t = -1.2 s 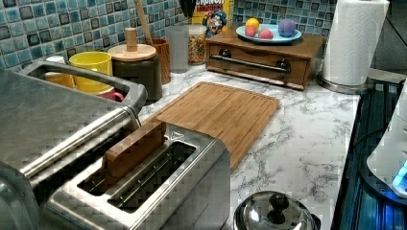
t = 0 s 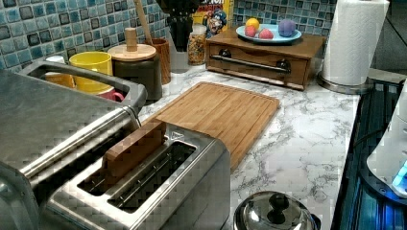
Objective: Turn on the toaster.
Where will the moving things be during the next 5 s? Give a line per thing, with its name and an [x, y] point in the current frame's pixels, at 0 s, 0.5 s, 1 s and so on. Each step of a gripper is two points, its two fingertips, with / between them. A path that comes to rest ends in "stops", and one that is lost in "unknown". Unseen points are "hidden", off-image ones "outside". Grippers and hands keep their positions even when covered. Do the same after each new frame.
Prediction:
brown wooden toast slice: [135, 156] [135, 156] [135, 156] [135, 156] [135, 156] [135, 156] [135, 159] [134, 166] [133, 172] stops
black robot gripper: [181, 51]/[182, 50] [191, 69]/[192, 67] [200, 93]/[202, 91] [210, 117]/[212, 114] [213, 129]/[215, 126] [207, 124]/[209, 122] [205, 132]/[207, 129] [205, 147]/[207, 144] [201, 153]/[203, 150] [198, 154]/[200, 152] [197, 154]/[199, 151]

